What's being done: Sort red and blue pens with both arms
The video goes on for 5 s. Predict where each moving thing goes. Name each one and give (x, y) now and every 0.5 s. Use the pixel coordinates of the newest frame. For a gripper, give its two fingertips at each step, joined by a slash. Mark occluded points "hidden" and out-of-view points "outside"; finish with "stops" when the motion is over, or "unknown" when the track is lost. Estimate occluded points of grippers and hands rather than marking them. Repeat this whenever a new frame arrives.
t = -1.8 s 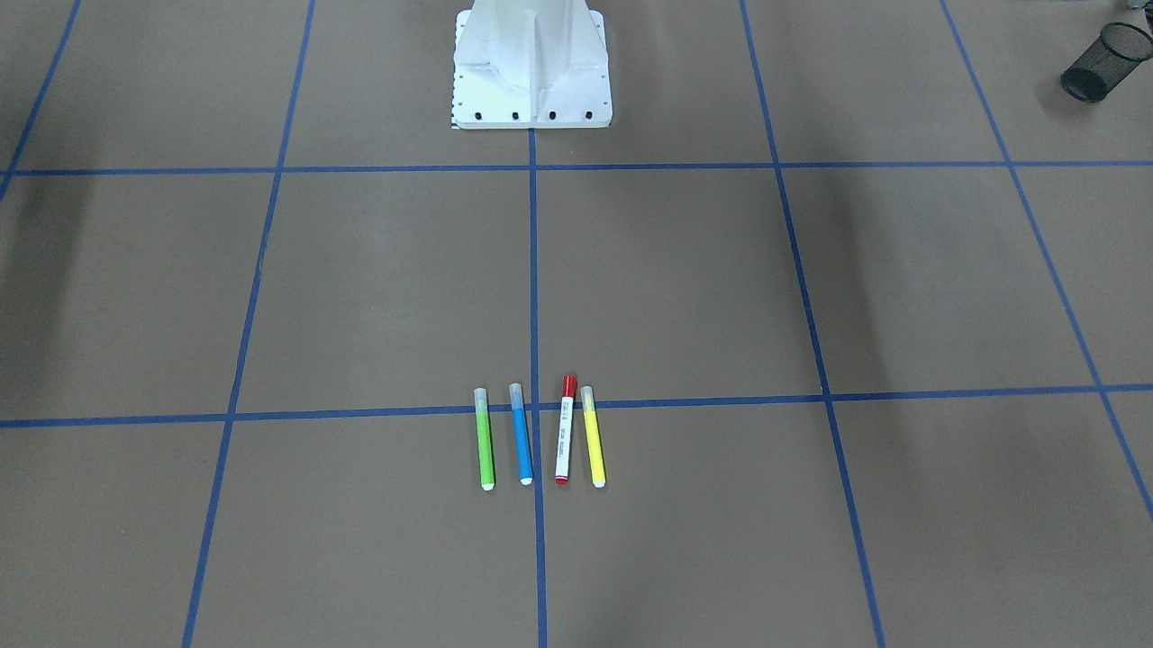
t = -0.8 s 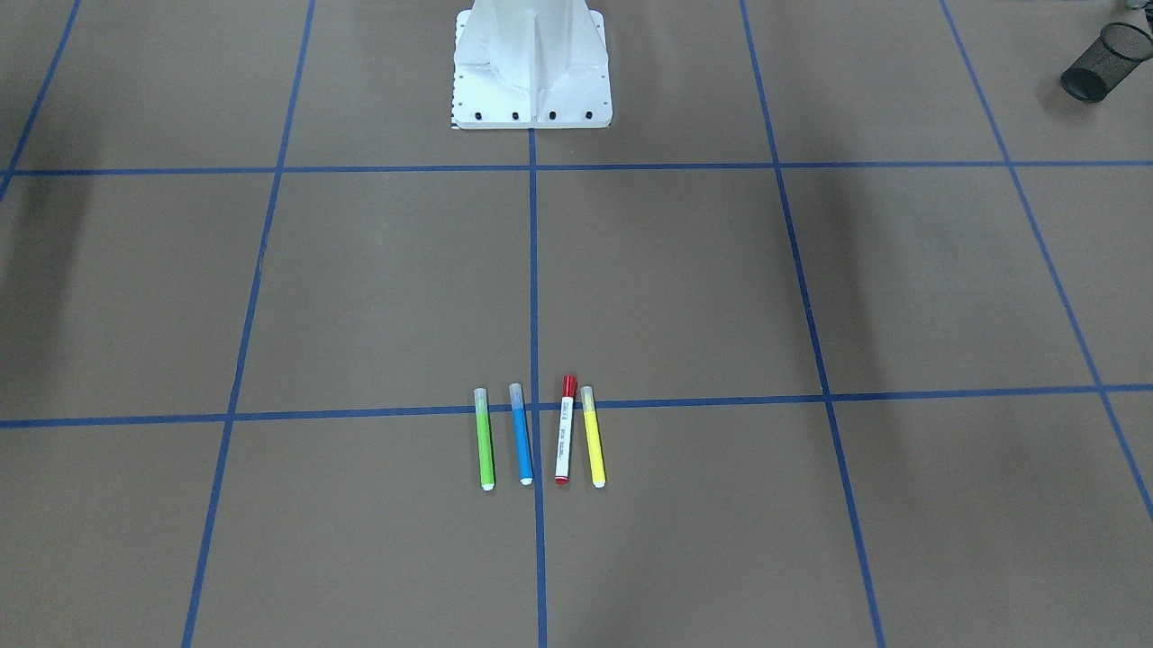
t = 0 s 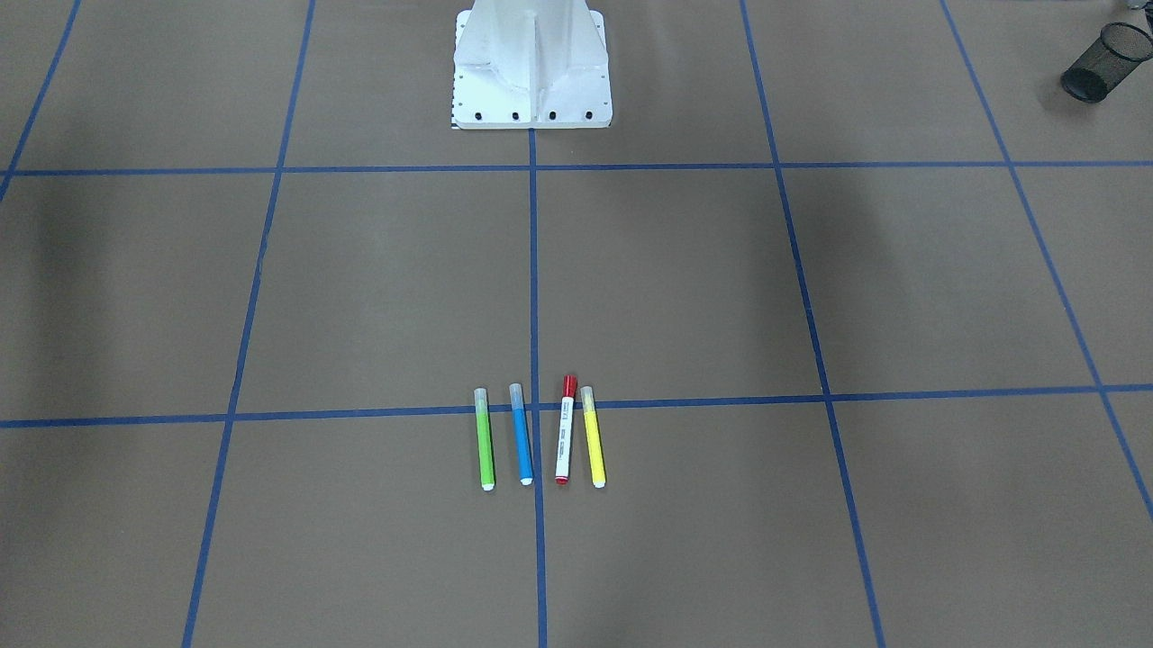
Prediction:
robot's left gripper: outside outside/(1151, 291) stops
robot's right gripper: outside outside (139, 319)/(55, 331) (339, 351)/(254, 364) (479, 388)/(404, 409) (547, 379)/(482, 401) (546, 393)/(492, 410) (535, 407)/(501, 417) (536, 407)/(512, 412) stops

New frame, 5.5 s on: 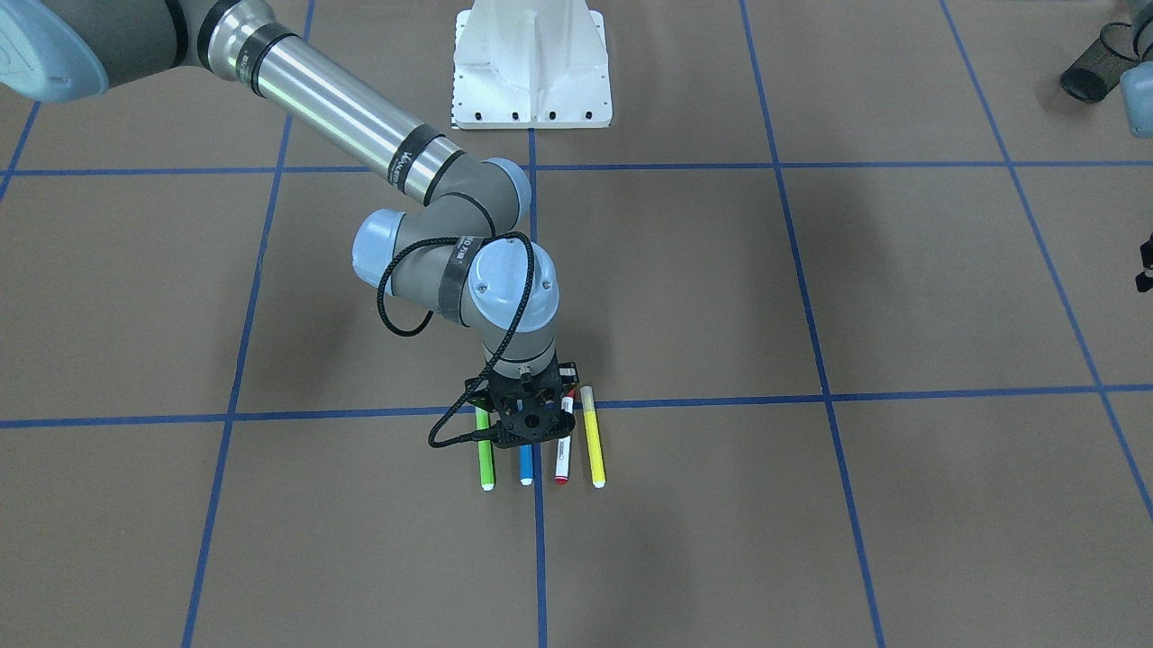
blue pen: (521, 434) (527, 432) (519, 421) (507, 409) (411, 373) hidden hidden hidden hidden hidden hidden
robot's left gripper: outside/(1146, 288) outside/(1147, 288) outside/(1147, 287) outside/(1148, 287) outside/(1145, 285) outside/(1134, 276) outside/(1133, 274) outside/(1131, 266) outside/(1128, 252) stops
robot's right gripper: (539, 411)/(516, 416) (533, 413)/(521, 415) (539, 408)/(527, 410) (514, 385)/(501, 387) (430, 347)/(417, 350) (296, 349)/(283, 353) (111, 370)/(95, 374) outside outside outside outside

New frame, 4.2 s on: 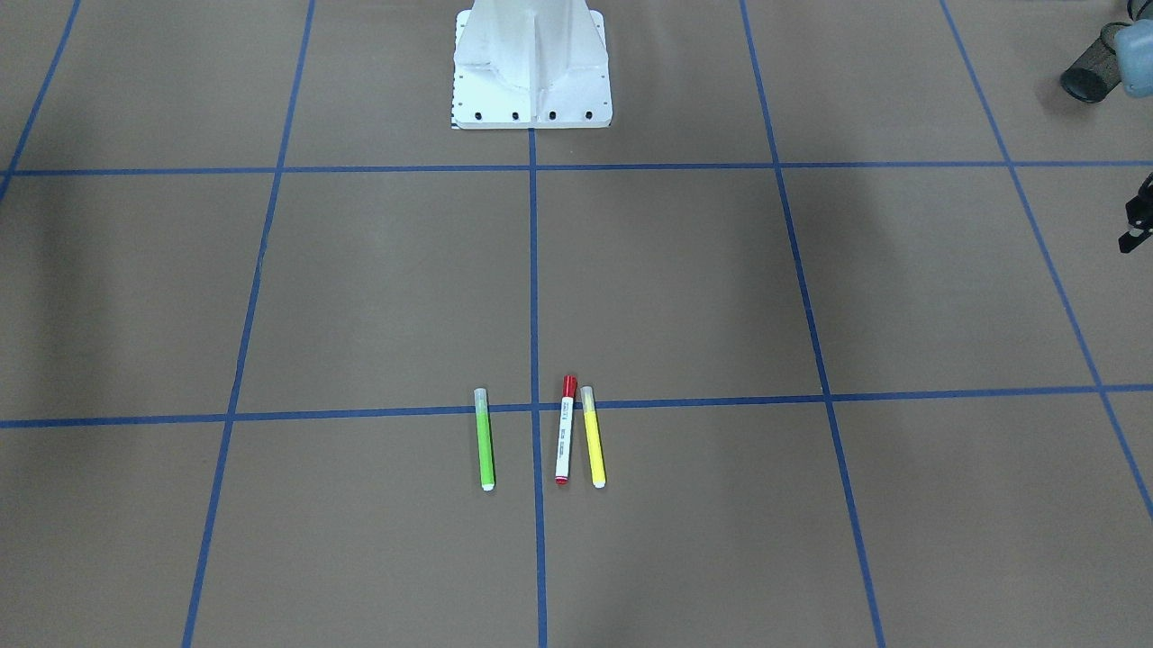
robot's left gripper: outside/(1128, 250) outside/(1127, 247) outside/(1127, 245) outside/(1126, 240) outside/(1125, 234) outside/(1120, 219) outside/(1116, 202) outside/(1116, 197) outside/(1116, 190) outside/(1114, 178) outside/(1115, 173)

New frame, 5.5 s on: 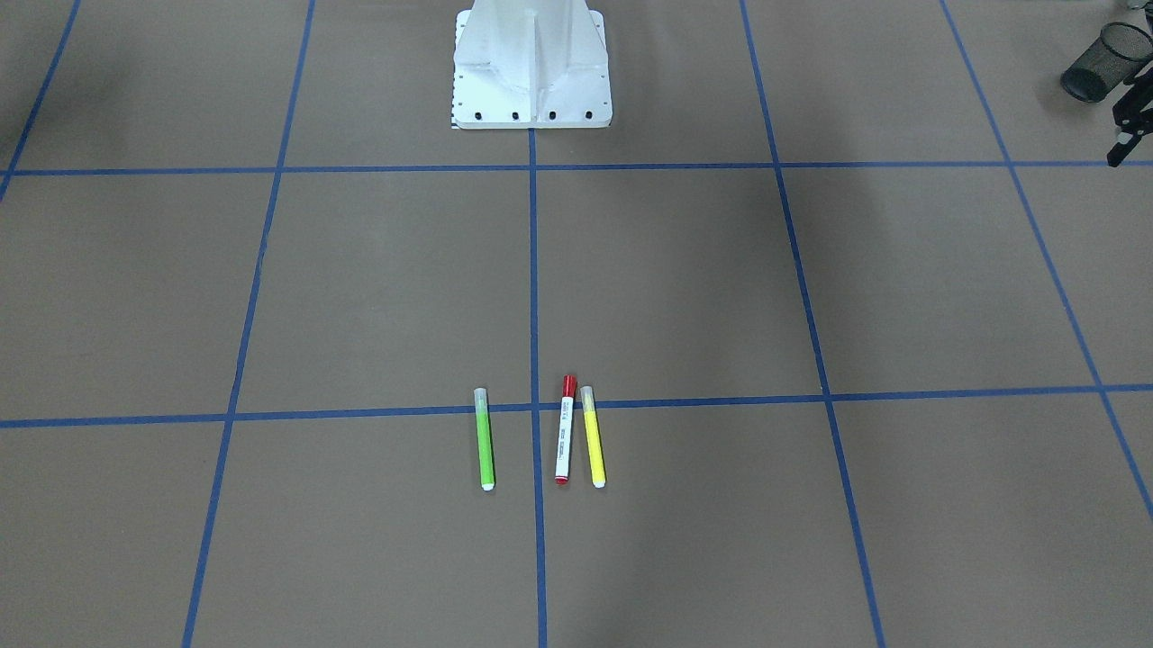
robot's left gripper: outside/(1115, 165) outside/(1117, 160) outside/(1120, 158) outside/(1114, 161) (1125, 211)/(1040, 191) (987, 245)/(904, 226) (849, 274)/(773, 253) (719, 304)/(650, 287) (630, 331)/(562, 320) (593, 366)/(528, 355) (586, 397)/(525, 385)

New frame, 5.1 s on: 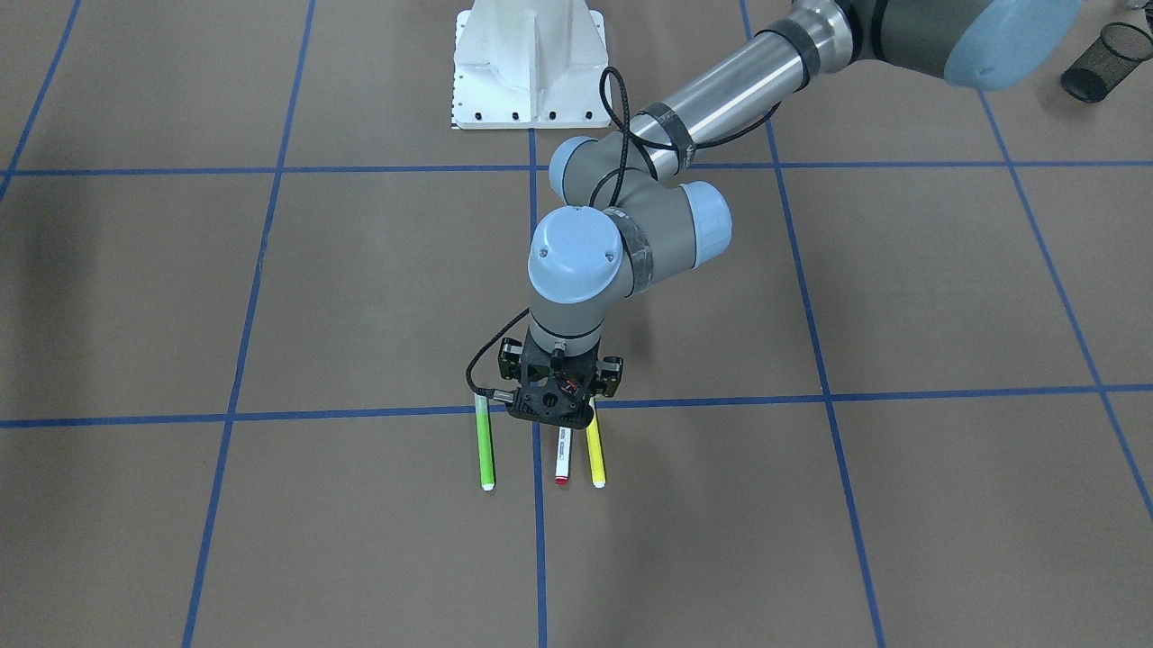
red and white pen: (566, 428) (566, 428) (566, 428) (566, 428) (566, 428) (566, 428) (563, 428) (560, 428) (567, 426) (628, 412) (689, 398)
robot's left gripper: (585, 401)/(526, 389) (577, 414)/(535, 405) (575, 417)/(536, 410) (577, 419)/(540, 412) (578, 418)/(542, 411) (575, 418)/(548, 413) (577, 419)/(550, 414) (574, 419)/(556, 415) (563, 415)/(551, 413) (580, 385)/(567, 383) (714, 369)/(701, 368)

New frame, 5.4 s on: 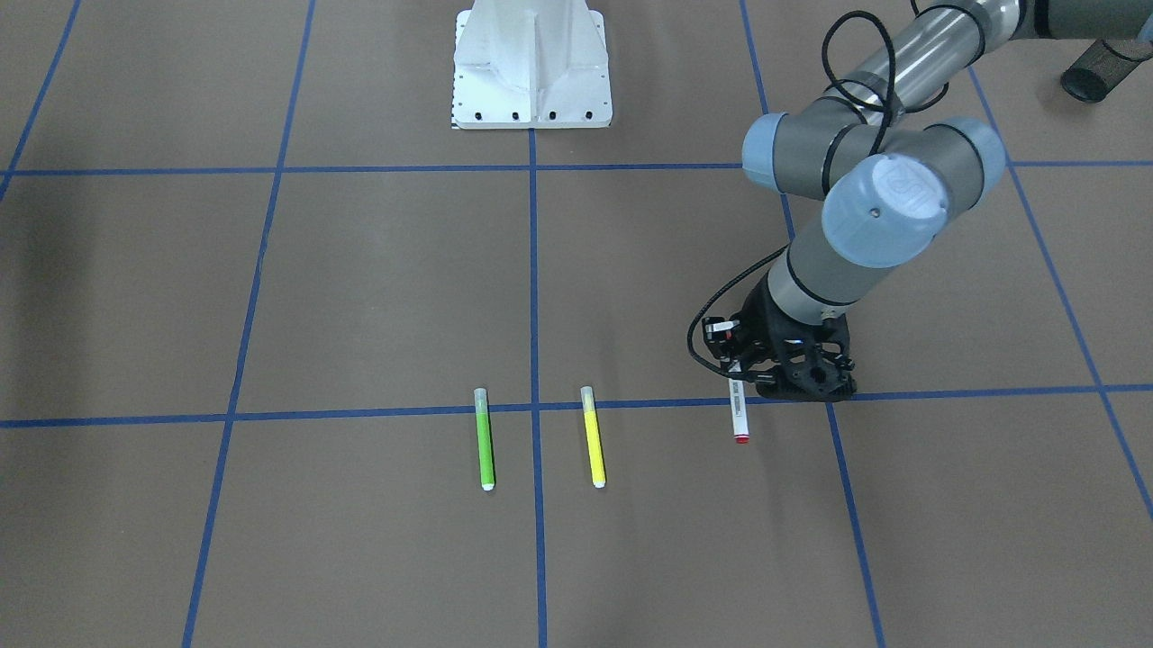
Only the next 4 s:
red and white pen: (737, 387) hidden hidden hidden hidden hidden hidden (1146, 30) (1142, 26)
robot's left gripper: (815, 349)/(803, 350) (1025, 310)/(1011, 312) outside outside outside outside outside outside outside

